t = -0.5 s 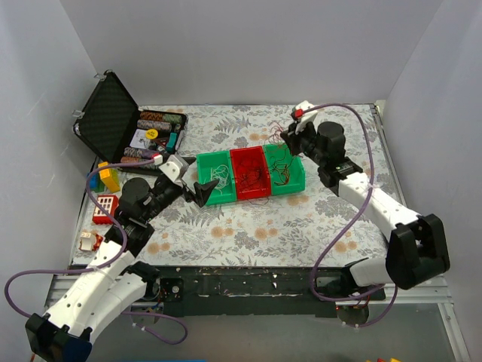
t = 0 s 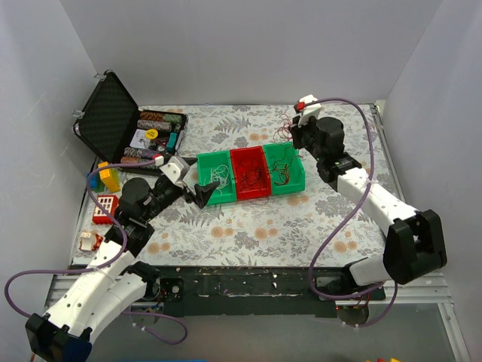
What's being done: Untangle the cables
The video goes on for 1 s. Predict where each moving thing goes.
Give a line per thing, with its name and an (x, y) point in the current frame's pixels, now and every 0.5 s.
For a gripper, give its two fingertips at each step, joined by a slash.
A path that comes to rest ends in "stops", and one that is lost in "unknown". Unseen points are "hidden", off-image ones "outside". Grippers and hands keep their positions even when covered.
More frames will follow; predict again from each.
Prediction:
thin red cable: (284, 131) (282, 164) (279, 170)
robot's left gripper: (197, 159)/(220, 181) (198, 159)/(220, 181) (193, 169)/(217, 183)
robot's right gripper: (289, 126)/(289, 126) (286, 155)/(286, 155) (272, 170)/(290, 166)

